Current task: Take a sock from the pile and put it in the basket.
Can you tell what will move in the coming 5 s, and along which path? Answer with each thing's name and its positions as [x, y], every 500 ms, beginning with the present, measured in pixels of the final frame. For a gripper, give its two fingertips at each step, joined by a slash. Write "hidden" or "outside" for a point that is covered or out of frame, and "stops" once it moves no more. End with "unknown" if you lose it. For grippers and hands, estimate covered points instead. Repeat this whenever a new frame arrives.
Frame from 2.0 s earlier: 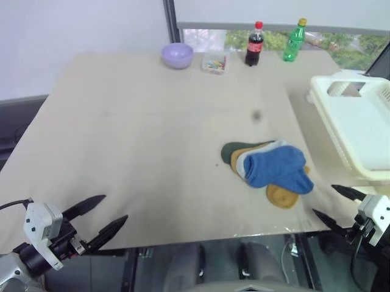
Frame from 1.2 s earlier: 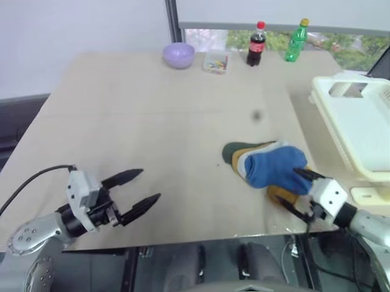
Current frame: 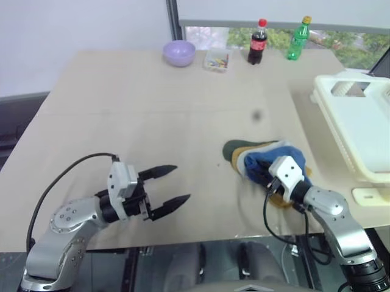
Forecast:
blue ankle sock: [275, 163] [275, 164] [274, 164] [269, 163] [210, 160] [175, 170] [155, 171] [135, 172] [155, 179] [176, 181] [179, 179]
left gripper: [177, 167]/[191, 195] [177, 169]/[191, 196] [176, 171]/[190, 199] [174, 170]/[188, 198] [155, 175]/[171, 197] [146, 181]/[165, 194] [131, 178]/[142, 186] [117, 175]/[119, 178] [153, 167]/[155, 172] [161, 155]/[165, 161] [157, 178]/[158, 181]
right gripper: [256, 161]/[250, 174] [259, 154]/[242, 178] [253, 165]/[249, 171] [247, 162]/[246, 165] [186, 159]/[186, 162] [185, 147]/[180, 166] [204, 143]/[197, 168] [222, 139]/[214, 170] [223, 139]/[214, 167] [219, 145]/[207, 174] [205, 170]/[204, 173]

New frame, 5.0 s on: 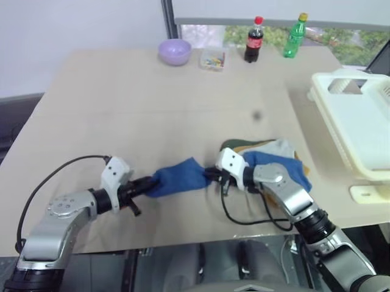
blue ankle sock: [179, 179] [178, 184] [175, 188] stops
blue ankle sock: [278, 170] [278, 170] [278, 171] [277, 173] [271, 176] [266, 180] [263, 181] [263, 181] [263, 181] [214, 156] [196, 154]
left gripper: [157, 178]/[158, 181] [154, 175]/[158, 183] [152, 169]/[157, 185] [170, 163]/[175, 181] [170, 165]/[175, 183] [171, 167]/[175, 186] [170, 167]/[176, 186] [171, 166]/[176, 186] [172, 165]/[177, 185] [157, 161]/[168, 175] [143, 144]/[155, 151]
right gripper: [205, 170]/[204, 173] [215, 166]/[212, 177] [225, 160]/[220, 179] [238, 155]/[230, 176] [238, 163]/[233, 181] [238, 171]/[236, 186] [236, 178]/[237, 188] [237, 181]/[237, 188] [238, 184]/[237, 189] [189, 145]/[188, 149] [180, 134]/[179, 147]

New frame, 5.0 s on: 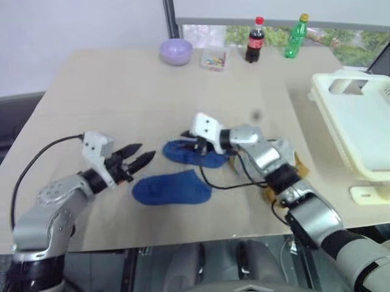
blue ankle sock: [174, 190] [174, 190] [174, 190] [174, 190] [174, 190] [174, 190] [173, 190] [171, 191] [171, 191] [171, 191] [189, 170]
blue ankle sock: [196, 154] [199, 153] [190, 150] [191, 151] [193, 148] [191, 148] [180, 157] [170, 181] [169, 186] [169, 190] [188, 167]
left gripper: [143, 144]/[155, 151] [167, 148]/[170, 150] [157, 137]/[159, 139] [160, 141]/[161, 144] [162, 142]/[163, 144] [158, 145]/[159, 147] [144, 157]/[145, 159] [132, 179]/[134, 182] [130, 187]/[136, 194] [129, 193]/[138, 204] [169, 167]/[180, 176]
right gripper: [180, 134]/[179, 147] [216, 148]/[215, 151] [208, 142]/[207, 146] [208, 145]/[208, 148] [211, 142]/[210, 145] [207, 139]/[207, 143] [200, 145]/[200, 149] [188, 166]/[188, 170] [190, 169]/[191, 172] [189, 175]/[189, 179] [200, 158]/[200, 162]

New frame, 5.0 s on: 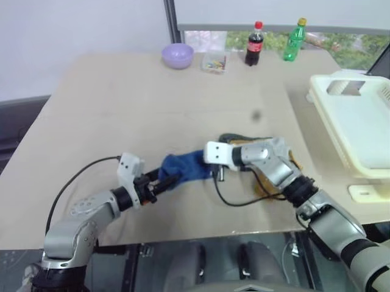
blue ankle sock: [189, 170] [190, 167] [189, 169] [188, 172] [192, 171] [196, 171] [203, 170] [207, 170] [208, 169] [219, 172] [216, 172]
blue ankle sock: [188, 167] [190, 164] [188, 166] [187, 169] [191, 168] [195, 168] [202, 167] [206, 167] [208, 167] [218, 169] [216, 170]
left gripper: [169, 167]/[180, 176] [148, 175]/[158, 181] [158, 172]/[167, 180] [169, 170]/[176, 179] [173, 168]/[181, 177] [179, 165]/[186, 175] [196, 159]/[202, 172] [210, 164]/[216, 175] [193, 161]/[198, 172] [216, 172]/[219, 185] [198, 166]/[205, 181]
right gripper: [200, 158]/[200, 162] [207, 158]/[207, 162] [202, 160]/[202, 163] [197, 161]/[197, 165] [198, 163]/[198, 166] [200, 164]/[200, 168] [203, 166]/[203, 170] [219, 169]/[219, 172] [223, 165]/[223, 169] [227, 151]/[215, 176] [220, 155]/[208, 175]

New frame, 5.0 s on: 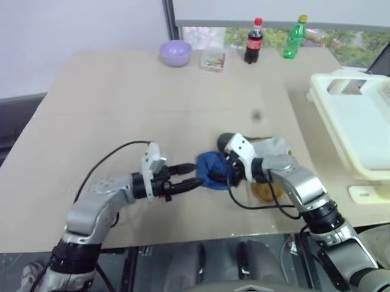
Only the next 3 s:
blue ankle sock: [216, 172] [213, 172] [225, 143] [331, 86] [358, 88] [359, 96] [360, 105]
blue ankle sock: [216, 170] [213, 170] [224, 141] [330, 84] [358, 86] [359, 94] [361, 103]
left gripper: [198, 166]/[205, 181] [184, 164]/[192, 177] [188, 152]/[196, 167] [206, 140]/[214, 156] [194, 141]/[203, 156] [163, 153]/[175, 165] [133, 165]/[146, 175]
right gripper: [220, 155]/[208, 175] [216, 168]/[211, 175] [221, 145]/[219, 148] [327, 87]/[325, 91] [345, 100]/[339, 107] [331, 132]/[320, 145] [317, 163]/[300, 182]

